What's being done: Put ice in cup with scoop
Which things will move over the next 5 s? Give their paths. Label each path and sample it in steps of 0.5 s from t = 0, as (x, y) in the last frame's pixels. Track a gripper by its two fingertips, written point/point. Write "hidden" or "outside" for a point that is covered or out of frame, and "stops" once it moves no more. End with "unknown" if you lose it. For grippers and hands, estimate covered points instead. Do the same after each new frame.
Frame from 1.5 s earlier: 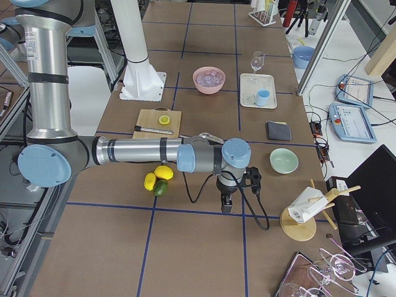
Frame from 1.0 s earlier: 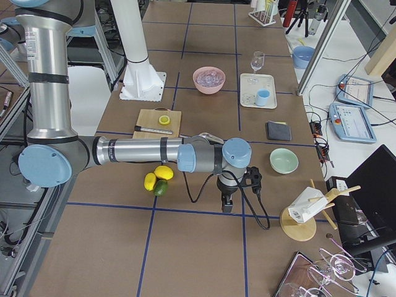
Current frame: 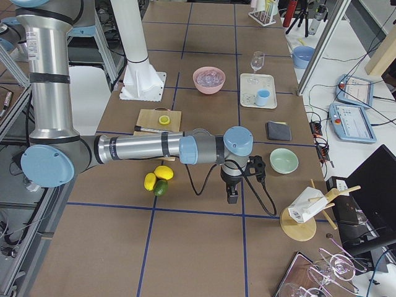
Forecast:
robot's left gripper: outside outside outside/(234, 1) (245, 10)/(238, 15) (241, 33)/(231, 36) (231, 52)/(219, 53) (224, 65)/(212, 66) (221, 72)/(208, 73) stops
robot's right gripper: (227, 179)/(230, 200) (228, 177)/(231, 198) (228, 176)/(231, 197) (229, 175)/(233, 195) (229, 170)/(234, 190) (227, 157)/(232, 175) (226, 144)/(230, 161) (220, 131)/(220, 146) (206, 127)/(204, 141) (195, 128)/(192, 141) (187, 128)/(185, 139)

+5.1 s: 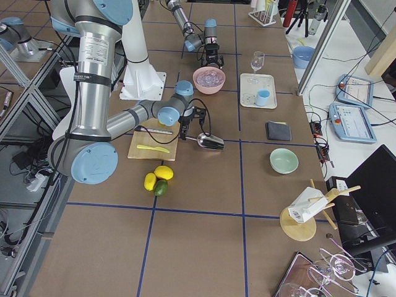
metal scoop: (209, 142) (209, 141) (209, 140) (212, 138) (214, 126) (215, 113) (214, 99) (212, 89) (210, 82) (207, 77) (205, 75)
robot's right gripper: (187, 129)/(184, 140) (183, 134)/(182, 140) (183, 136)/(182, 140) (186, 135)/(186, 138) (187, 128)/(187, 131) (190, 118)/(191, 121) (193, 109)/(195, 112) (194, 99)/(197, 101) (193, 87)/(196, 88) (191, 82)/(194, 84) (189, 77)/(192, 78)

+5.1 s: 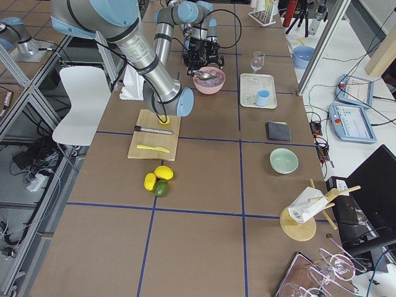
metal scoop: (204, 75) (203, 75) (202, 76) (201, 77) (201, 78) (203, 78) (206, 79) (207, 79) (208, 80) (212, 78) (221, 74)
robot's right gripper: (188, 76)/(191, 77) (188, 73)/(191, 74) (186, 71)/(189, 72) (185, 71)/(188, 72) (186, 73)/(189, 74) (189, 78)/(193, 79) (192, 84)/(195, 85) (193, 89)/(196, 90) (192, 91)/(195, 92) (196, 89)/(199, 90) (202, 83)/(204, 85)

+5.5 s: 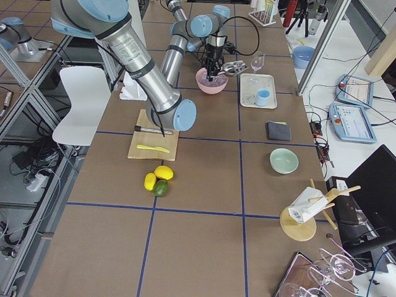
metal scoop: (231, 69) (243, 77) (249, 83) (253, 90) (253, 89) (252, 88) (253, 86) (255, 84) stops
robot's right gripper: (208, 80)/(210, 82) (217, 84)/(218, 86) (226, 90)/(228, 92) (230, 95)/(233, 97) (231, 96)/(234, 97) (233, 91)/(236, 92) (236, 88)/(239, 89) (240, 85)/(243, 86) stops

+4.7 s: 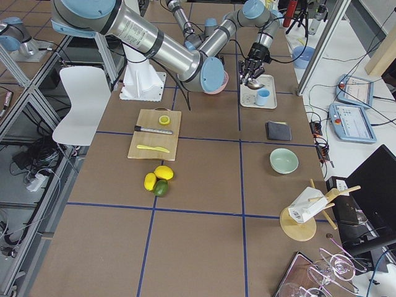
metal scoop: (254, 84) (256, 83) (258, 82) (248, 91) (238, 101) (228, 114) (219, 127) (210, 139) stops
robot's right gripper: (240, 85)/(244, 86) (240, 84)/(244, 86) (240, 81)/(243, 83) (229, 88)/(231, 90) (206, 103)/(207, 106) (196, 121)/(196, 124) (187, 135)/(187, 138) (182, 139)/(182, 142) (181, 140)/(181, 143) (187, 134)/(187, 144) (208, 130)/(210, 143)

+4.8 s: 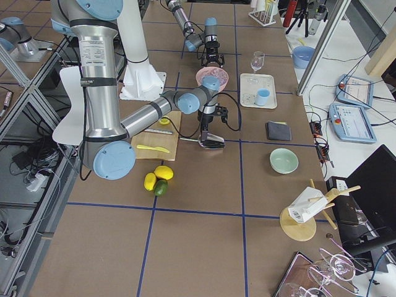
robot's left gripper: (221, 71)/(208, 73) (223, 69)/(210, 71) (232, 59)/(220, 61) (245, 37)/(233, 40) (249, 10)/(240, 15) outside outside stops
robot's right gripper: (202, 130)/(202, 142) (218, 136)/(222, 150) (211, 161)/(217, 179) (197, 179)/(201, 199) (195, 181)/(198, 202) stops

